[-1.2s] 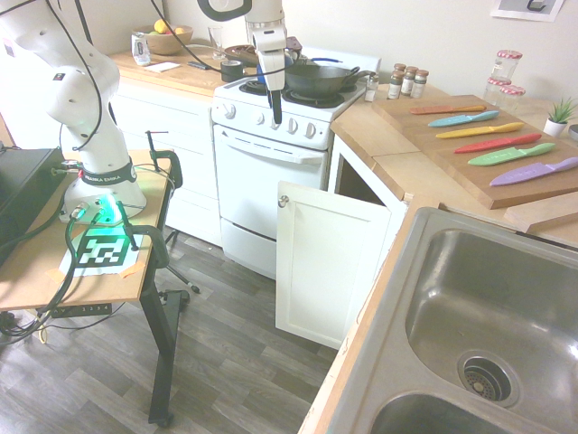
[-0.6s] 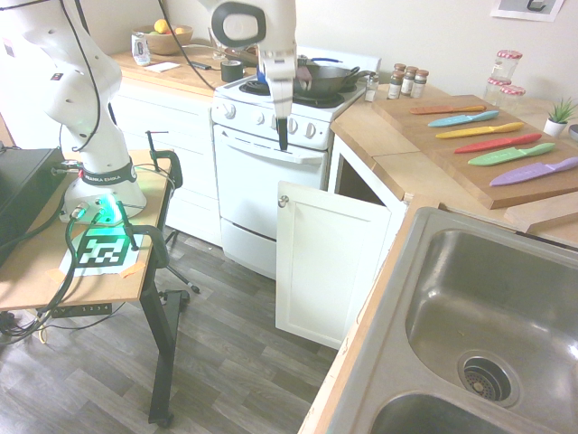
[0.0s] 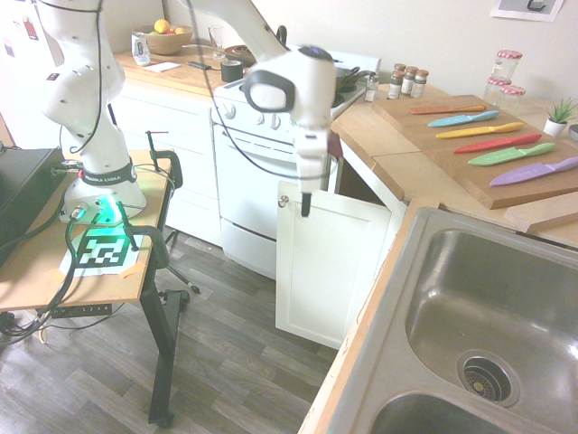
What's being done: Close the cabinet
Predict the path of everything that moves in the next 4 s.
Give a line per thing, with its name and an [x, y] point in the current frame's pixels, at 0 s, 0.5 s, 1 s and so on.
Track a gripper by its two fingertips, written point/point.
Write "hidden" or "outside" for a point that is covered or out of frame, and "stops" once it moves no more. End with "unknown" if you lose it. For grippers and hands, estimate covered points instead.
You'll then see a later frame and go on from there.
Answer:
white cabinet door: [325, 269] [325, 269] [325, 269] [325, 269] [325, 269] [325, 269] [325, 269] [329, 264] [340, 257]
gripper: [306, 213]/[306, 194] [318, 223]/[315, 204] [319, 226]/[317, 208] [320, 223]/[317, 207] [320, 218]/[318, 211] [319, 213]/[318, 212] [308, 206]/[308, 206] [310, 194]/[310, 194] [331, 177]/[331, 177]

